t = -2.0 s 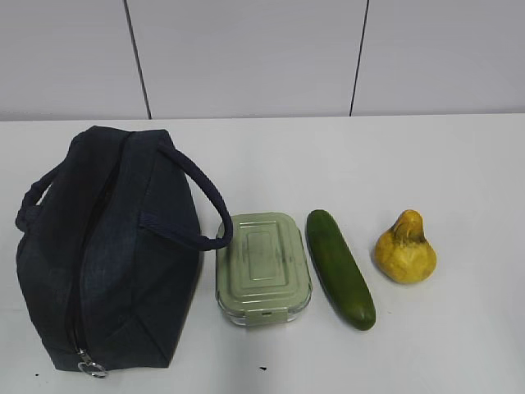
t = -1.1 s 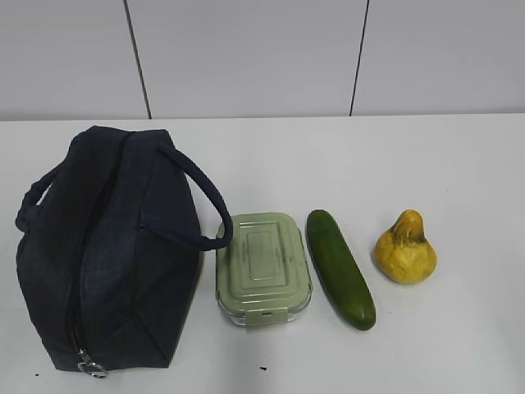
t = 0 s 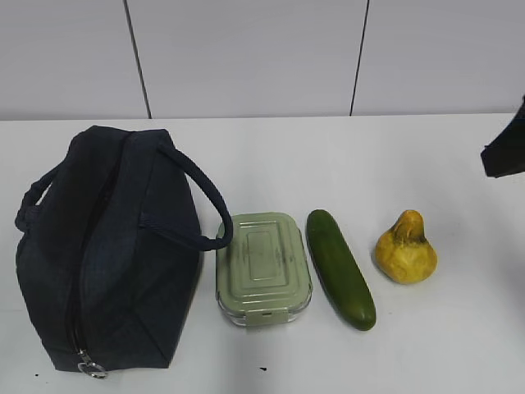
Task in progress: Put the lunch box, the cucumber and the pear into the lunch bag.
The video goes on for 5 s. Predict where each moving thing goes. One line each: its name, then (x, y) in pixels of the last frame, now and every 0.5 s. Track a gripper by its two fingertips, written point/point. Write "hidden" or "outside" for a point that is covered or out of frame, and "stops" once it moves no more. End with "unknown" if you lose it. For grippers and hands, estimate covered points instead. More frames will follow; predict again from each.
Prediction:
yellow pear: (405, 250) (405, 250) (405, 250) (405, 250) (405, 250) (406, 250) (406, 250) (406, 247) (405, 239) (392, 197) (352, 155)
robot's right gripper: (488, 166)/outside (431, 187)/(469, 188) (398, 189)/(434, 184) (391, 211)/(425, 206) (389, 226)/(422, 222) (394, 225)/(417, 223) (397, 225)/(414, 223) (397, 225)/(414, 223) (397, 216)/(413, 213) (398, 164)/(415, 162) (357, 115)/(373, 117)

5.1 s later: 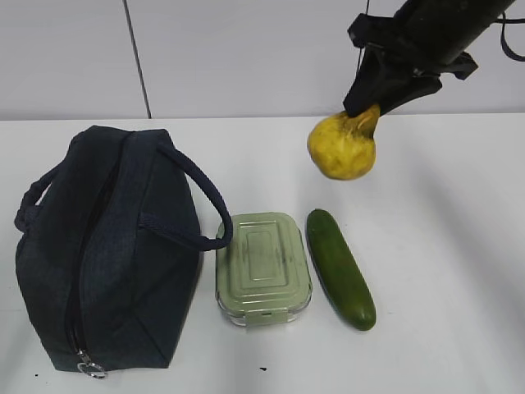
dark blue lunch bag: (111, 250) (111, 250) (118, 245) (126, 240) (132, 237) (136, 236) (141, 235) (147, 232) (153, 230) (156, 234) (156, 235)
yellow pear: (343, 144) (291, 139) (225, 127) (158, 115) (120, 120) (135, 142) (154, 173) (145, 197) hidden hidden hidden
robot's left gripper: outside outside/(19, 220) (29, 256)/(37, 254) (46, 254)/(46, 254) (70, 213)/(70, 213) (77, 222)/(77, 222) (77, 222)/(77, 222) (97, 219)/(97, 219) (115, 204)/(115, 204) (117, 227)/(118, 227) (117, 231)/(117, 231)
robot's right gripper: (348, 111)/(363, 114) (298, 104)/(313, 109) (224, 106)/(240, 112) (156, 54)/(173, 66) (141, 76)/(155, 86) (162, 124)/(175, 126) (148, 124)/(173, 125) (191, 110)/(217, 104) (286, 132)/(314, 124) (311, 223)/(344, 211) (318, 266)/(353, 253)

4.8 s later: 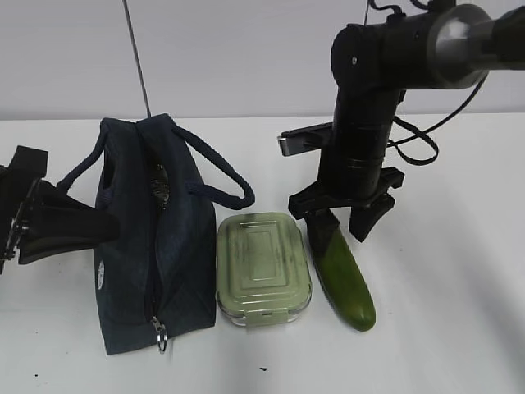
green cucumber: (340, 269) (347, 270) (341, 222) (304, 130) (196, 98) (158, 165) (153, 200) hidden hidden hidden hidden
robot's right gripper: (318, 252)/(352, 239) (323, 278)/(353, 266) (321, 240)/(346, 229) (289, 119)/(317, 113) (167, 86)/(197, 95) (121, 162)/(151, 167) (137, 191)/(172, 193) (143, 163)/(183, 171) (210, 109)/(248, 103) (328, 81)/(363, 75) (344, 168)/(373, 170)

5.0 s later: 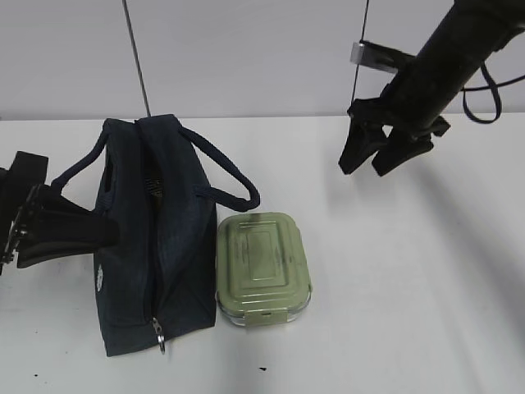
green-lidded lunch box: (263, 268) (263, 268) (263, 268) (263, 268) (263, 268) (263, 268) (263, 268) (263, 268) (262, 269) (267, 268) (292, 247)
robot's right gripper: (344, 168)/(373, 170) (318, 234)/(341, 245) (310, 255)/(329, 269) (306, 246)/(324, 261) (295, 250)/(319, 264) (280, 243)/(307, 257) (275, 265)/(300, 282) (275, 258)/(297, 273) (278, 264)/(295, 275) (284, 258)/(300, 269) (307, 234)/(320, 247)

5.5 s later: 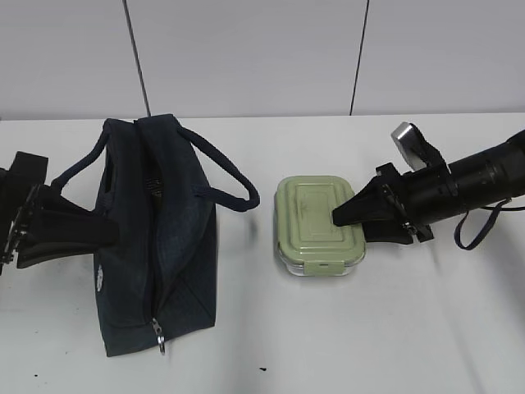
green-lidded lunch box: (319, 225) (319, 186) (308, 117) (229, 100) (172, 99) (167, 135) (198, 169) (197, 188) (182, 190) (166, 189) (160, 212)
robot's right gripper: (335, 219)/(348, 233) (336, 179)/(348, 194) (324, 113)/(337, 130) (249, 83)/(263, 102) (185, 96)/(204, 113) (187, 134)/(207, 146) (226, 169)/(247, 170) (210, 177)/(233, 177) (217, 200)/(242, 199) (161, 173)/(189, 175) (149, 205)/(176, 206)

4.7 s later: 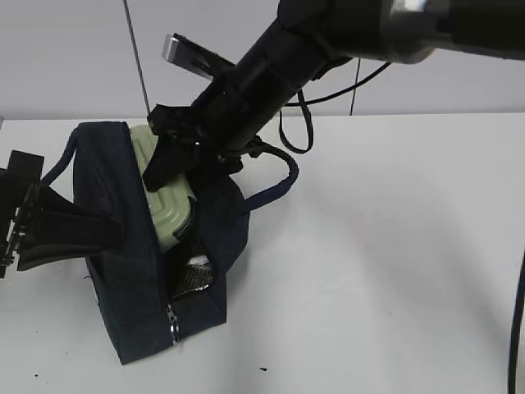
dark blue lunch bag: (158, 240) (156, 244) (154, 244) (154, 244) (154, 244) (154, 242) (178, 233) (253, 207) (264, 213) stops
green-lidded lunch box: (160, 189) (160, 224) (162, 242) (162, 242) (162, 242) (162, 242) (184, 234) (253, 211) (264, 219) (264, 224) (264, 225)
yellow pear: hidden hidden hidden hidden hidden hidden (173, 208) (251, 187) (264, 189) stops
robot's left gripper: (119, 238)/(119, 238) (119, 239)/(119, 239) (119, 239)/(119, 239) (119, 239)/(119, 239) (119, 239)/(119, 239) (119, 239)/(119, 239) (136, 208)/(136, 208) (211, 191)/(211, 191) (229, 206)/(229, 206) (225, 213)/(230, 208) (212, 234)/(234, 221)
robot's right gripper: (151, 180)/(179, 183) (140, 203)/(173, 206) (124, 143)/(163, 146) (178, 123)/(217, 118) (179, 157)/(216, 152) (190, 169)/(196, 169) (217, 157)/(217, 157) (298, 135)/(298, 135) (307, 158)/(307, 158) (309, 158)/(313, 158) (290, 160)/(322, 155)

